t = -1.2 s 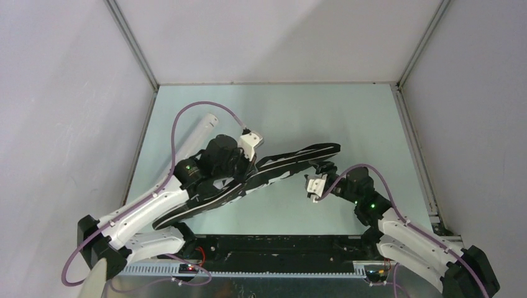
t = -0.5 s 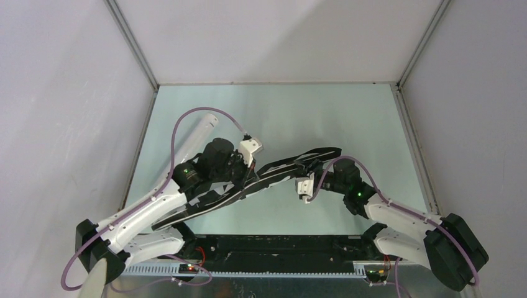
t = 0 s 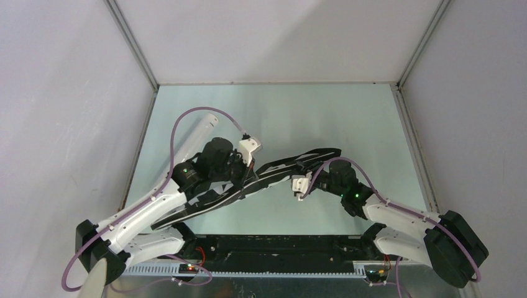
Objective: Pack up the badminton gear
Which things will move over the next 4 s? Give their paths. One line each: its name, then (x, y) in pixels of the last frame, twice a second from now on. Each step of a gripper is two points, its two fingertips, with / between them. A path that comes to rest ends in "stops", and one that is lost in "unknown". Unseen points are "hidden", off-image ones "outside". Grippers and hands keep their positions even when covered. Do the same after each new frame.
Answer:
black badminton racket bag: (236, 186) (236, 186) (229, 187) (226, 188) (226, 188) (229, 186) (237, 180) (270, 171) (272, 171)
robot's left gripper: (257, 178)/(257, 178) (257, 178)/(257, 178) (252, 178)/(252, 178) (250, 181)/(250, 181) (250, 185)/(250, 185) (252, 183)/(252, 183) (262, 174)/(262, 174) (294, 144)/(307, 160) (236, 126)/(260, 132)
robot's right gripper: (296, 168)/(297, 162) (297, 166)/(298, 165) (314, 157)/(314, 156) (338, 148)/(338, 147) (333, 150)/(334, 149) (336, 153)/(338, 145) (347, 134)/(367, 113) (363, 128)/(392, 127) (372, 137)/(399, 143)

